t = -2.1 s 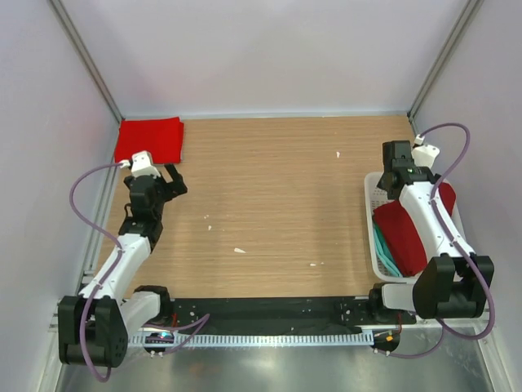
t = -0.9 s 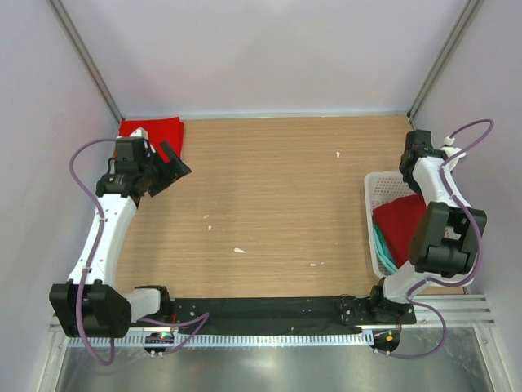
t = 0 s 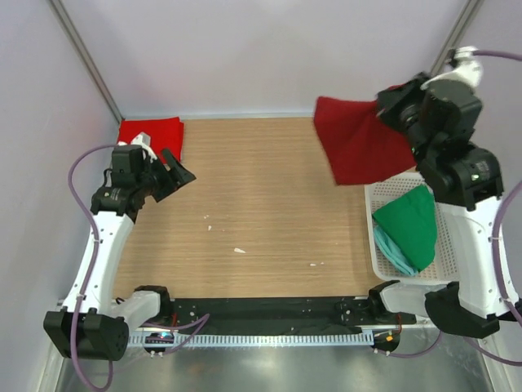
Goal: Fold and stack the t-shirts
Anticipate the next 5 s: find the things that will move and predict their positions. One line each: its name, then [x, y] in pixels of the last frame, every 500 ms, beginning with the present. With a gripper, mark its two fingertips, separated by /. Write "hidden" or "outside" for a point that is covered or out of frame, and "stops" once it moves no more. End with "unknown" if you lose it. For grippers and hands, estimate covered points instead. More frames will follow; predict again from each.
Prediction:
dark red t-shirt: [369, 137] [286, 199] [255, 226] [251, 204] [246, 126] [223, 180] [212, 216] [212, 216] [217, 211] [246, 192] [262, 186]
robot's left gripper: [179, 187]/[194, 176] [223, 204]/[241, 203] [224, 218]/[242, 217] [216, 212]/[233, 210] [187, 199]/[206, 195] [158, 203]/[187, 195] [190, 223]/[210, 219] [199, 227]/[212, 223] [200, 217]/[200, 217] [163, 162]/[163, 162] [152, 183]/[152, 183]
robot's right gripper: [376, 93]/[377, 93] [301, 209]/[315, 212] [282, 208]/[296, 210] [267, 192]/[267, 192] [251, 131]/[252, 131] [256, 197]/[275, 197] [228, 214]/[242, 211] [225, 214]/[233, 214] [227, 209]/[227, 209] [286, 158]/[286, 158] [340, 147]/[340, 147]

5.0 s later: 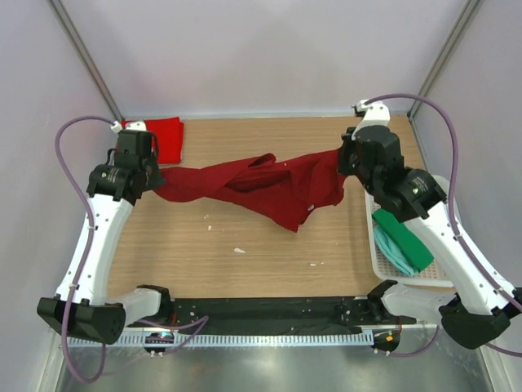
dark red t-shirt: [261, 185] [269, 201] [271, 202] [272, 202] [272, 202] [271, 202] [266, 199] [272, 182] [260, 212] [263, 222] [263, 223]
robot's left gripper: [153, 180]/[153, 180] [161, 192]/[180, 188] [250, 210]/[264, 217] [233, 211]/[244, 215] [198, 223]/[215, 227] [199, 228]/[212, 231] [200, 197]/[200, 197] [164, 141]/[164, 141] [146, 210]/[167, 202] [191, 218]/[206, 215] [207, 222]/[217, 222]
robot's right gripper: [340, 150]/[340, 150] [315, 162]/[333, 165] [302, 237]/[318, 238] [303, 238]/[317, 242] [307, 237]/[316, 239] [308, 237]/[312, 238] [318, 213]/[318, 214] [344, 142]/[344, 142] [287, 247]/[303, 241] [302, 210]/[318, 213] [300, 200]/[312, 203]

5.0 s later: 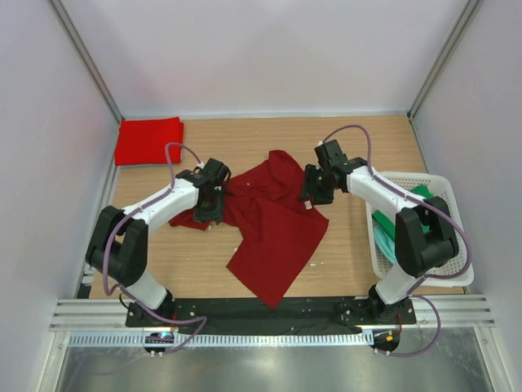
dark red t-shirt: [263, 223] [263, 223] [263, 223] [263, 223] [263, 223] [263, 223] [263, 223] [273, 204] [285, 183] [295, 170] [292, 198]
robot's left gripper: [207, 222]/[217, 222] [205, 222]/[213, 223] [208, 219]/[208, 219] [203, 209]/[203, 209] [202, 212]/[202, 212] [200, 212]/[200, 212] [198, 213]/[198, 213] [187, 184]/[187, 184] [152, 136]/[152, 136] [93, 134]/[93, 134] [81, 120]/[81, 120]
robot's right gripper: [299, 200]/[312, 203] [296, 226]/[306, 226] [291, 238]/[302, 235] [269, 286]/[281, 272] [269, 314]/[276, 298] [270, 309]/[274, 299] [273, 299]/[273, 299] [295, 221]/[295, 221] [346, 131]/[346, 131] [469, 81]/[469, 81] [435, 58]/[435, 58]

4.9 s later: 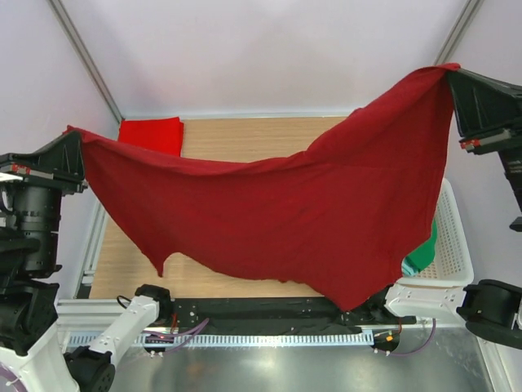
dark red t-shirt: [295, 200] [269, 186] [293, 156] [268, 190] [251, 172] [255, 108] [267, 139] [275, 208] [251, 239] [249, 229] [246, 218]
robot's left gripper: [78, 124]/[78, 124] [87, 110]/[87, 110] [41, 130]/[41, 130] [76, 102]/[76, 102] [170, 125]/[170, 125] [131, 72]/[131, 72] [63, 89]/[63, 89] [124, 88]/[124, 88] [173, 171]/[173, 171] [175, 162]/[175, 162] [158, 155]/[158, 155]
robot's right gripper: [441, 62]/[441, 62] [422, 48]/[422, 48] [520, 47]/[520, 47] [406, 14]/[406, 14] [310, 81]/[310, 81] [371, 18]/[371, 18] [494, 12]/[494, 12] [368, 19]/[368, 19] [308, 119]/[308, 119] [303, 117]/[303, 117] [312, 125]/[312, 125]

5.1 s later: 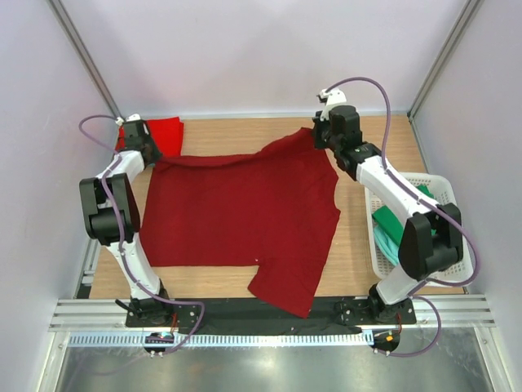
dark red t-shirt: [245, 215] [245, 220] [245, 223] stops
robot's left gripper: [157, 156]/[157, 156] [156, 160]/[156, 160] [159, 152]/[159, 152] [156, 170]/[156, 170] [138, 189]/[150, 180] [168, 171]/[172, 168] [172, 188]/[177, 183] [174, 177]/[182, 171] [220, 192]/[228, 188] [217, 190]/[224, 186] [216, 190]/[223, 187]
robot's right gripper: [314, 132]/[314, 132] [317, 162]/[317, 162] [326, 173]/[326, 173] [324, 184]/[324, 184] [318, 199]/[336, 200] [317, 173]/[332, 178] [325, 166]/[337, 170] [309, 172]/[331, 175] [280, 193]/[291, 194] [277, 194]/[287, 194] [263, 202]/[268, 202]

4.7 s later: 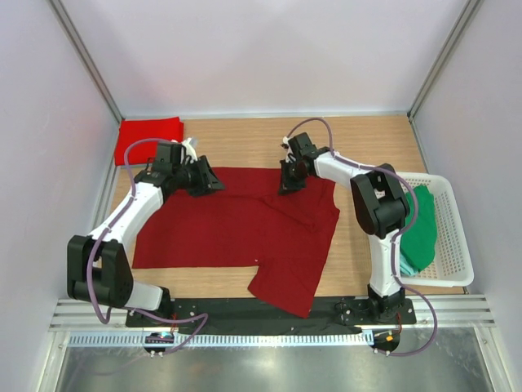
dark red t-shirt: [245, 225] [245, 225] [245, 225] [245, 225] [255, 214] stops
robot's left gripper: [217, 190]/[224, 187] [215, 192]/[222, 188] [231, 198]/[239, 195] [193, 197]/[203, 193] [169, 221]/[179, 210] [157, 257]/[162, 245] [158, 279]/[160, 269] [156, 267]/[157, 258] [158, 270]/[160, 261] [158, 263]/[158, 263] [155, 264]/[155, 264]
robot's right gripper: [280, 194]/[280, 194] [269, 195]/[280, 200] [308, 192]/[322, 197] [312, 173]/[322, 176] [315, 146]/[333, 150] [304, 187]/[327, 188] [297, 211]/[319, 211] [297, 216]/[318, 215] [298, 216]/[319, 215] [312, 249]/[328, 249] [323, 271]/[338, 273]

